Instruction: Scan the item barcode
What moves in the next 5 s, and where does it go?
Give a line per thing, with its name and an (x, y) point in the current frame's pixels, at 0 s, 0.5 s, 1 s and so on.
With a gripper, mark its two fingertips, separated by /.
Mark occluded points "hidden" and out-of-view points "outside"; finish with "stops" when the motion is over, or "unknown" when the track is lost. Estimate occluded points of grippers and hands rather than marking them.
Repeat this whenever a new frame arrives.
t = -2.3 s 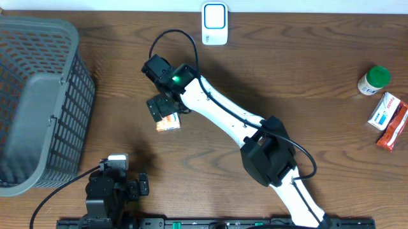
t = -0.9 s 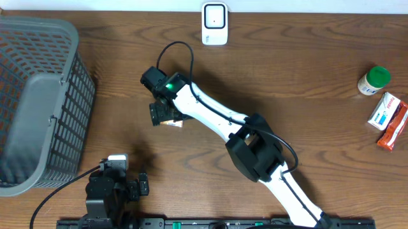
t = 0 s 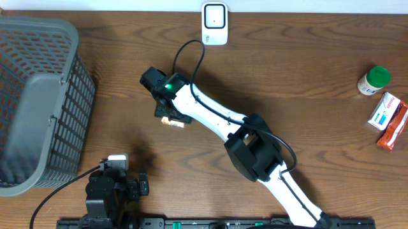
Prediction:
small orange and white box: (173, 119) (202, 116) (231, 113) (227, 92) (224, 62) hidden hidden hidden (360, 102) stops
right gripper: (163, 118)/(186, 121) (192, 114)/(214, 117) (221, 111)/(242, 114) (218, 89)/(238, 92) (212, 42)/(231, 42) (208, 13)/(223, 11) (209, 17)/(224, 15) (261, 34)/(276, 34) (336, 57)/(358, 65) outside outside

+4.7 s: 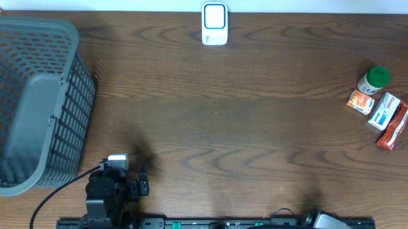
left gripper: (103, 164)/(143, 164) (103, 164)/(142, 164) (102, 152)/(141, 152) (102, 131)/(141, 132) (104, 128)/(142, 130) stops
right gripper: outside outside (384, 52)/(406, 52) (350, 70)/(403, 65) (338, 98)/(396, 92) (339, 125)/(400, 116) (343, 151)/(406, 146) (382, 164)/(407, 178) (400, 130)/(407, 146) (406, 156)/(407, 175) outside

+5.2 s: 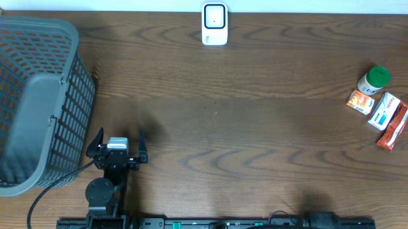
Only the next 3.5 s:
right gripper: outside (393, 201)/(407, 219) (326, 139)/(384, 134) (296, 126)/(339, 122) (293, 130)/(334, 125) stops

